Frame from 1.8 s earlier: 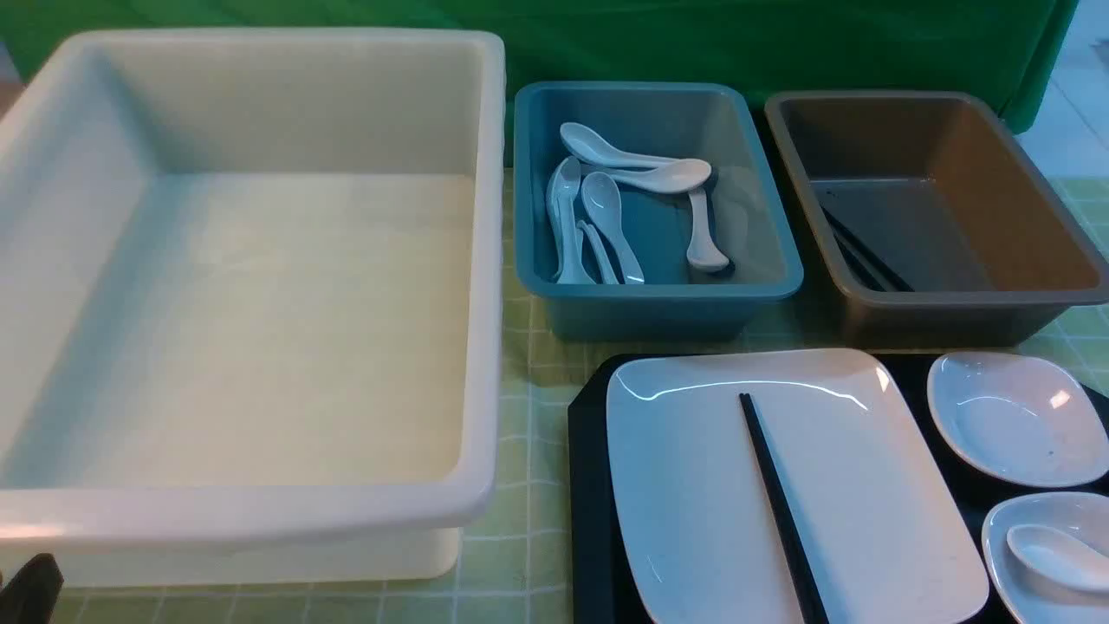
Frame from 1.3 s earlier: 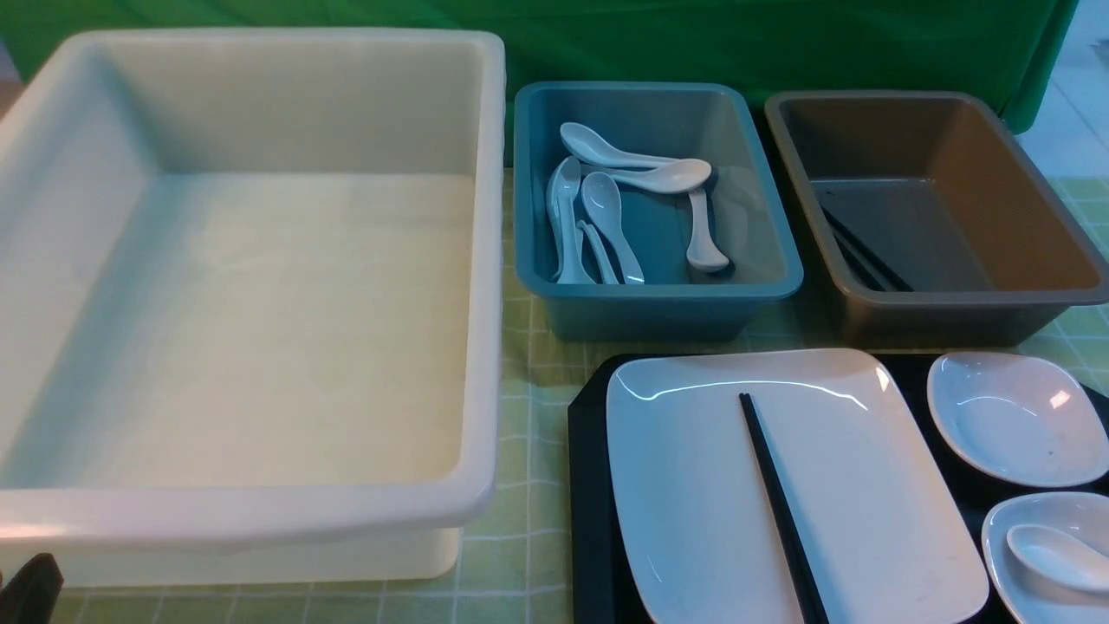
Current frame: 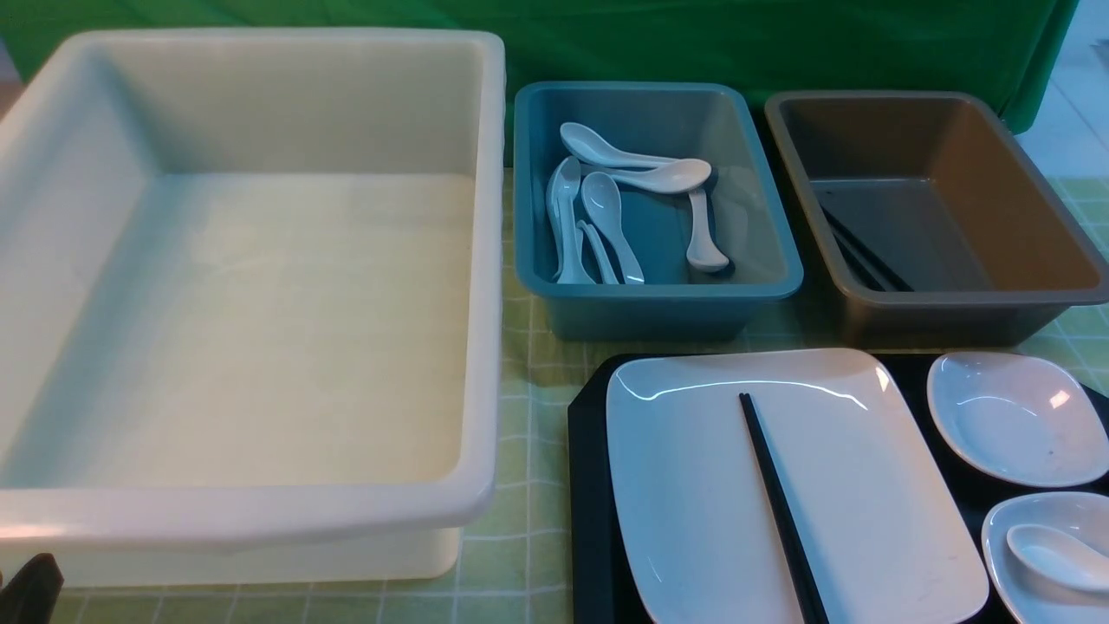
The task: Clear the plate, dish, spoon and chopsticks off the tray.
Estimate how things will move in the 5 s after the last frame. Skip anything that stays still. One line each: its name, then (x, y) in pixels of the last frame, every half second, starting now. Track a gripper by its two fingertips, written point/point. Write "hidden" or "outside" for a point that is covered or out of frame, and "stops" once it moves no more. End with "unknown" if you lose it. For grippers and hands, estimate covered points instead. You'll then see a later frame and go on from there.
black chopsticks: (785, 515) (785, 515) (785, 515) (785, 515) (785, 516) (785, 518) (797, 502) (857, 420) (1025, 154) (912, 157) (914, 224)
robot's right gripper: outside outside outside (1039, 505)/(1056, 506) (773, 568)/(828, 551) (730, 602)/(787, 585) (744, 592)/(759, 588) (827, 516)/(843, 512) (1028, 138)/(1046, 138) (898, 161)/(913, 161) (979, 161)/(1005, 158)

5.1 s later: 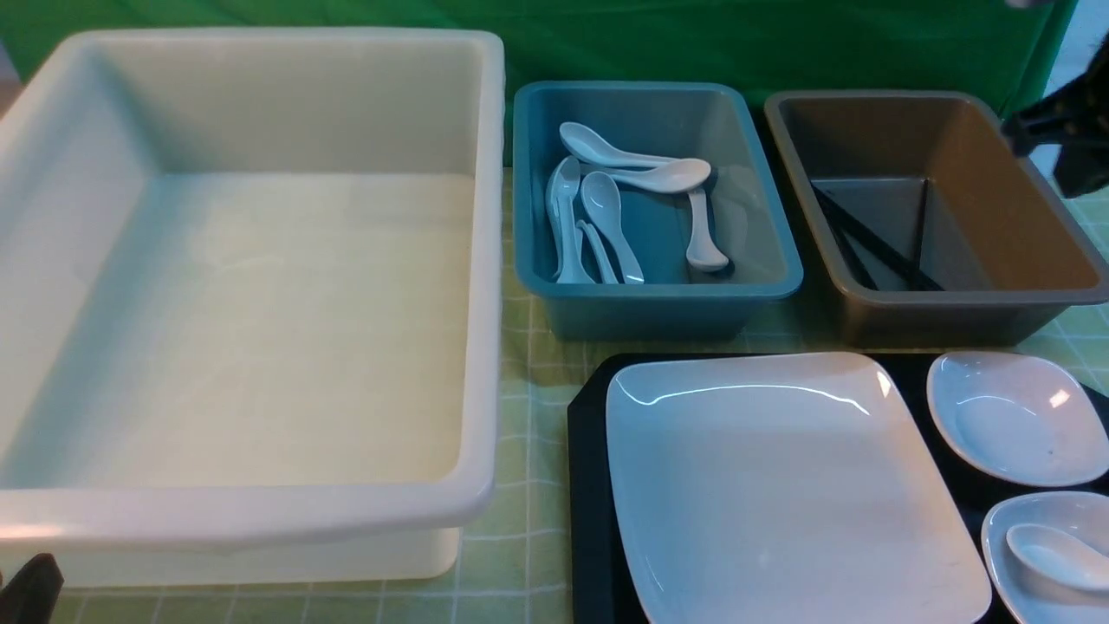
white soup spoon: (1064, 558) (1064, 558) (1064, 558) (1064, 558) (1082, 527) (995, 284) (765, 108) (642, 202) (650, 245) stops
robot's left gripper: outside/(31, 558) outside/(31, 558) outside/(31, 558) outside/(31, 558) outside/(31, 558) outside/(31, 558) outside/(31, 558) outside/(31, 558) outside/(31, 558) outside/(30, 558) outside/(15, 513)
robot's right gripper: (1027, 161)/(1042, 159) outside outside outside outside outside (725, 173)/(737, 166) (645, 160)/(682, 144) (808, 4)/(809, 3) outside outside

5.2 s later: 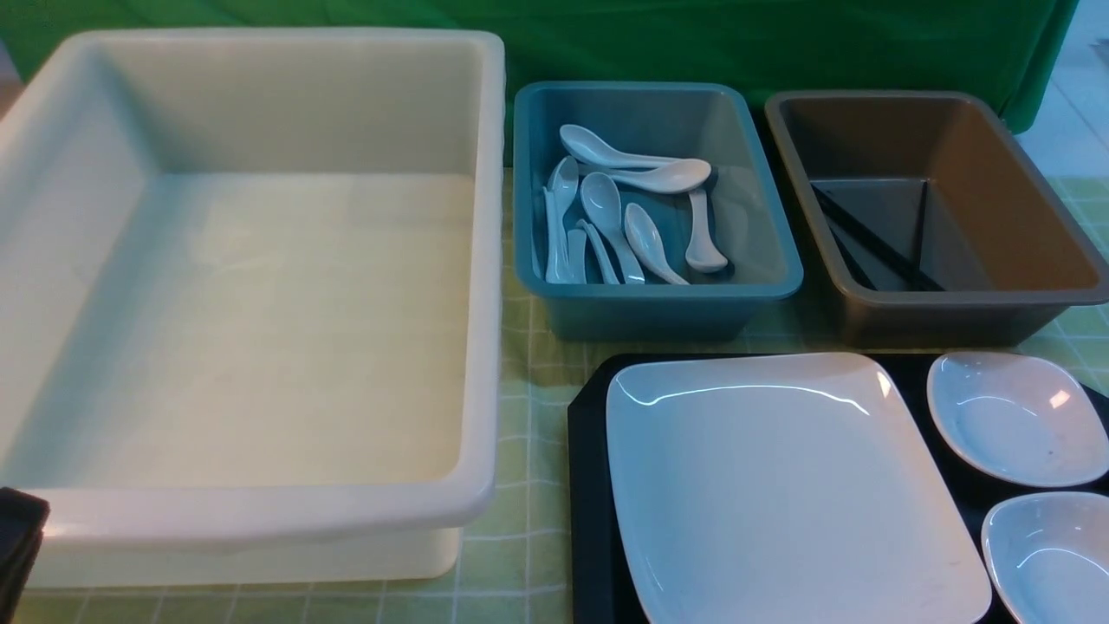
large white square plate: (787, 496) (787, 496) (787, 496) (787, 496) (787, 495) (787, 493) (787, 491) (792, 488) (800, 488) (804, 483) (808, 473)
large white plastic tub: (243, 298) (243, 298) (243, 298) (243, 298) (243, 298) (243, 298) (243, 298) (241, 298) (239, 298) (228, 289) (211, 274)
robot's left gripper: outside outside (366, 473)/(366, 473) outside outside outside outside/(745, 610) (666, 592)/(713, 557) (678, 583)/(718, 553) (696, 555)/(701, 551) (677, 514)/(681, 512)

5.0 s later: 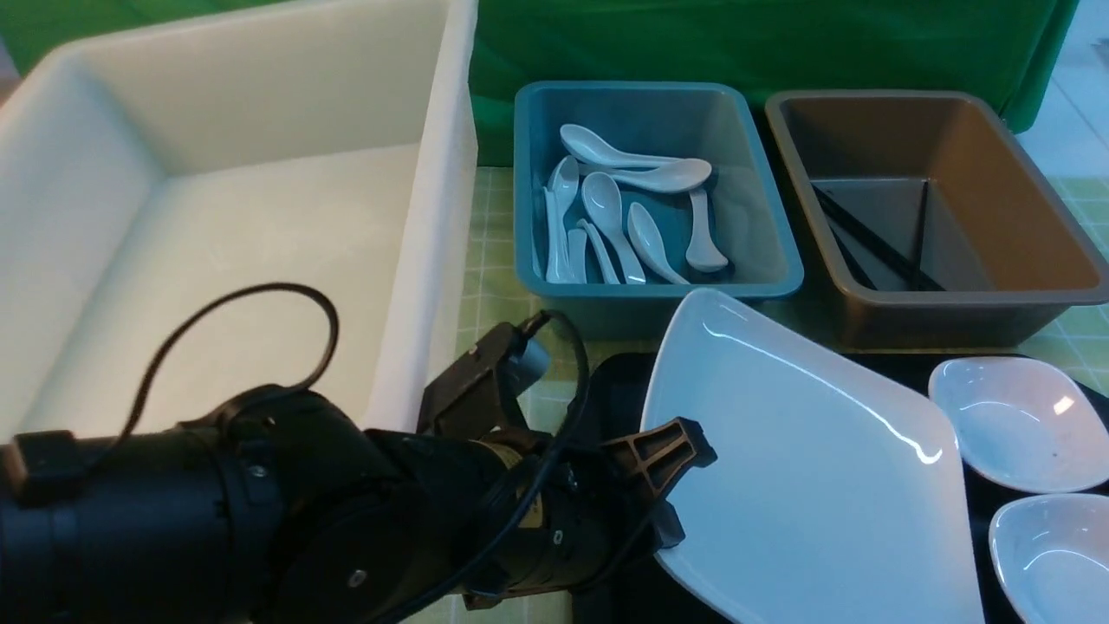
large white square plate: (807, 473) (812, 488) (820, 510) (841, 532) (866, 558) (863, 548) (837, 474) (716, 257) (297, 168) (153, 171) (158, 143)
small white dish: (1078, 567) (1078, 567) (1078, 567) (1087, 571) (1101, 582) (1097, 604) stops
large white plastic tub: (211, 274) (222, 287) (231, 304) stops
robot's left gripper: (676, 517)/(680, 515) (679, 545)/(682, 543) (676, 577)/(680, 574) (703, 607)/(706, 604) outside outside (733, 552)/(737, 551) (614, 312)/(619, 310) outside outside outside

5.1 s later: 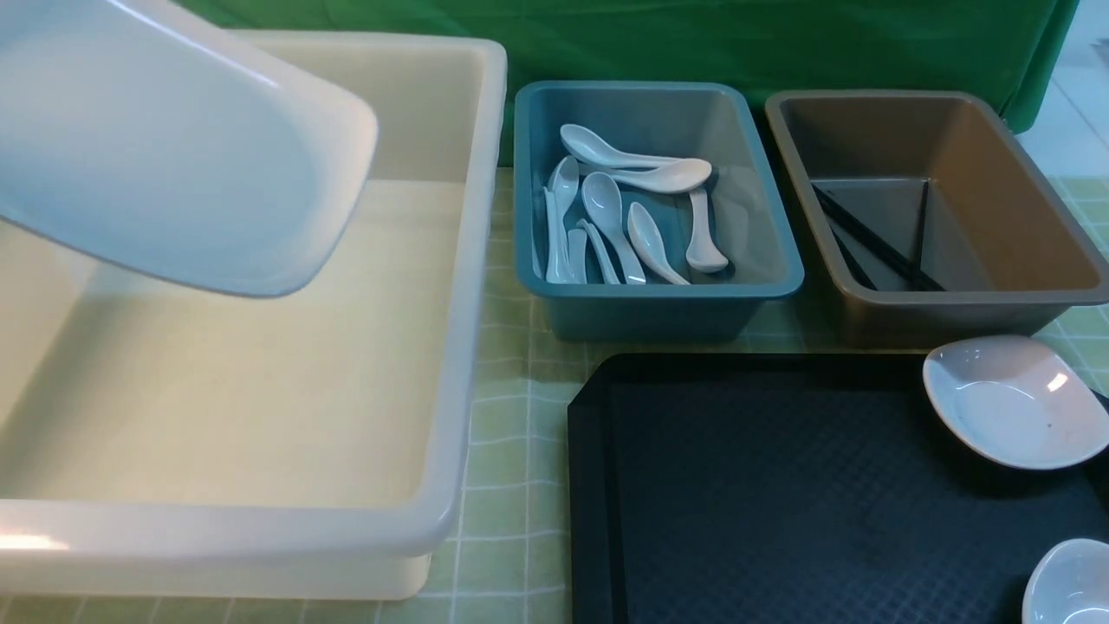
large white square plate: (159, 135) (148, 257) (143, 283) (158, 300) (178, 321) (191, 333) stops
robot's left gripper: outside outside outside outside outside outside (132, 203)/(132, 203) (671, 446)/(672, 446) (981, 517)/(1032, 527) (1060, 580)/outside (1057, 600)/outside

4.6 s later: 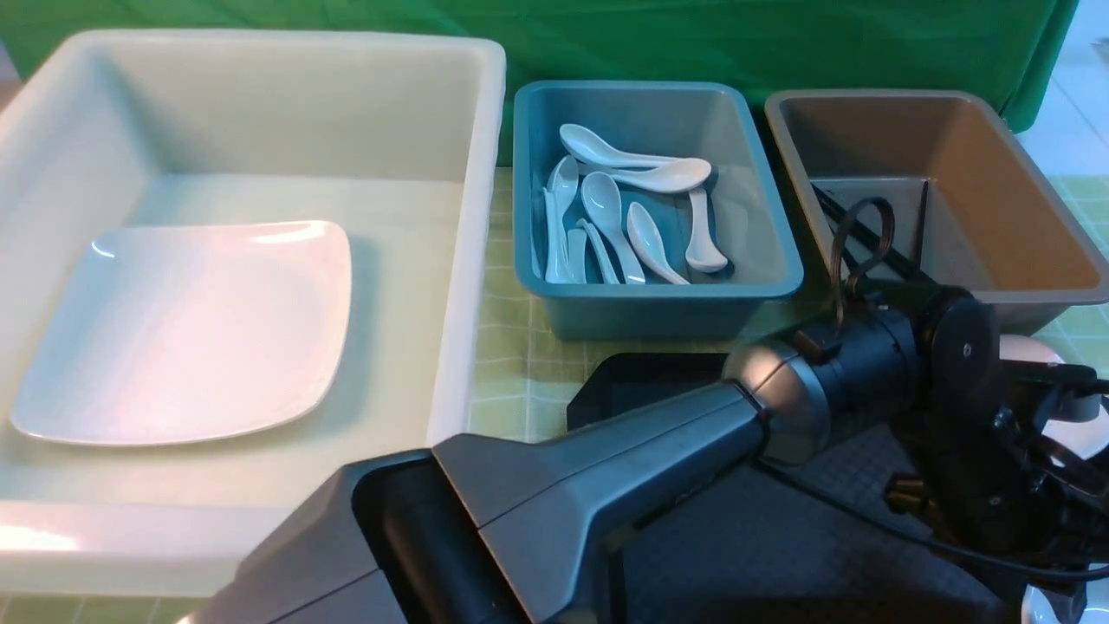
large white square plate: (191, 333) (191, 333) (191, 333) (191, 333) (191, 333) (191, 333) (199, 319) (210, 303) (220, 286) stops
small white dish: (1092, 601) (1092, 606) (1067, 354) (606, 107) (366, 299) (328, 441) (323, 455) (320, 447) stops
robot's left gripper: (1054, 583)/outside (1061, 601)/outside (1090, 387)/(1094, 388) outside (245, 282)/(248, 281) (258, 454)/(261, 453) (240, 483)/(243, 481) (243, 449)/(252, 444) (242, 459)/(254, 452) (201, 429)/(260, 402) (134, 356)/(145, 353)

